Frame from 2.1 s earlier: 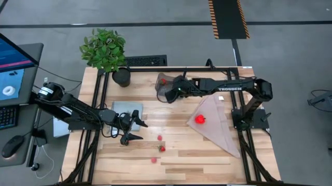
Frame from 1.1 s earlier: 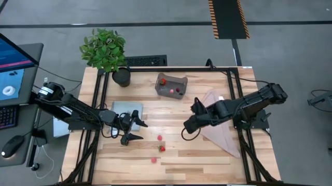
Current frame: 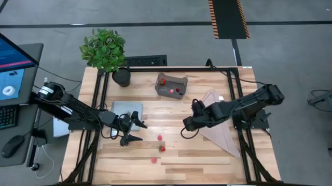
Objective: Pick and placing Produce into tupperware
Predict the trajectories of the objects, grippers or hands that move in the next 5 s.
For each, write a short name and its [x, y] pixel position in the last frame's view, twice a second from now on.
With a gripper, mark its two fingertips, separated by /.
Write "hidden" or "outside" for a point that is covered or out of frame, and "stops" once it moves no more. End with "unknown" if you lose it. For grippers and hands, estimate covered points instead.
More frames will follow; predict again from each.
robot's right gripper: [189, 121]/[200, 116] [193, 122]/[204, 117] [192, 120]/[203, 115] [193, 121]/[205, 117] [194, 123]/[205, 118] [191, 120]/[202, 116] [192, 122]/[203, 118] [192, 122]/[201, 119] [189, 120]/[198, 117] [181, 110]/[190, 107] [171, 93]/[179, 90]

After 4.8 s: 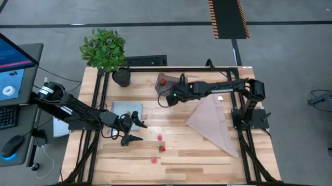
red bell pepper: hidden [174, 82] [173, 78] [173, 78] [171, 80] [170, 83] [167, 85] [162, 88] stops
robot's right gripper: [173, 100]/[181, 97] [168, 86]/[177, 84] [164, 81]/[172, 80] [164, 81]/[173, 79] [166, 84]/[175, 83] [166, 87]/[174, 85] [164, 86]/[174, 83] [162, 92]/[170, 88] [161, 116]/[168, 108] [167, 136]/[172, 125] [168, 148]/[170, 137]

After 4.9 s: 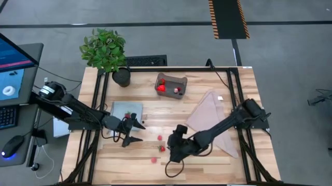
robot's left gripper: [146, 129]/[143, 140] [151, 137]/[149, 148] [155, 141]/[153, 152] [155, 139]/[152, 150] [154, 141]/[153, 149] [154, 143]/[153, 148] [154, 141]/[154, 145] stops
robot's right gripper: [167, 148]/[170, 136] [167, 150]/[170, 139] [165, 155]/[168, 144] [164, 154]/[167, 144] [163, 155]/[166, 145] [163, 155]/[166, 146] [163, 155]/[166, 146] [163, 151]/[164, 148] [163, 150]/[164, 148] [164, 153]/[166, 148] [164, 150]/[167, 143]

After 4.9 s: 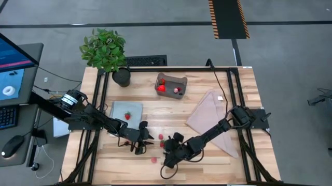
robot's left gripper: [154, 140]/[154, 143] [154, 141]/[153, 145] [154, 141]/[153, 145] [154, 141]/[153, 145] [154, 140]/[153, 144] [154, 140]/[154, 144] [154, 140]/[154, 144] [154, 140]/[154, 144] [155, 134]/[155, 138] [156, 128]/[156, 135] [159, 127]/[159, 134]
robot's right gripper: [164, 151]/[167, 143] [162, 147]/[165, 140] [159, 144]/[162, 137] [160, 143]/[162, 138] [159, 141]/[162, 136] [157, 127]/[159, 122] [162, 96]/[166, 92] [165, 88]/[170, 85] [165, 96]/[171, 90] [165, 100]/[171, 93] [164, 99]/[170, 92]

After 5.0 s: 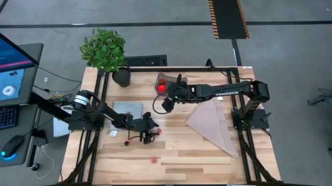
pink raspberry: [159, 131] [159, 130] [159, 127] [160, 103] [162, 83] [164, 83] hidden hidden hidden hidden hidden
robot's left gripper: [159, 127]/[159, 134] [160, 128]/[160, 133] [162, 125]/[162, 128] [164, 98]/[165, 100] [163, 84]/[164, 86] [166, 87]/[167, 90] [161, 89]/[164, 93] [160, 86]/[162, 91] [160, 84]/[161, 89] [160, 84]/[161, 89] [157, 84]/[158, 89]
robot's right gripper: [164, 99]/[170, 92] [169, 101]/[176, 93] [182, 111]/[190, 103] [184, 132]/[192, 124] [181, 146]/[188, 138] [165, 162]/[168, 150] [162, 161]/[166, 150] [159, 162]/[161, 152] [156, 165]/[158, 154] [154, 162]/[156, 154] [155, 157]/[155, 154]

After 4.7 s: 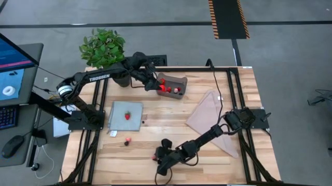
robot's left gripper: [160, 84]/[161, 89] [152, 83]/[152, 89] [135, 89]/[136, 97] [126, 97]/[128, 104] [131, 107]/[133, 114] [134, 113]/[137, 120] [138, 115]/[141, 122] [142, 119]/[144, 127] [143, 120]/[144, 124] [145, 122]/[146, 122] [150, 120]/[150, 120]
robot's right gripper: [154, 159]/[155, 154] [156, 151]/[157, 148] [156, 135]/[157, 132] [160, 111]/[161, 108] [168, 88]/[170, 86] [172, 89]/[176, 86] [172, 91]/[177, 87] [173, 92]/[178, 88] [173, 93]/[177, 88] [172, 94]/[177, 89] [174, 96]/[179, 91]

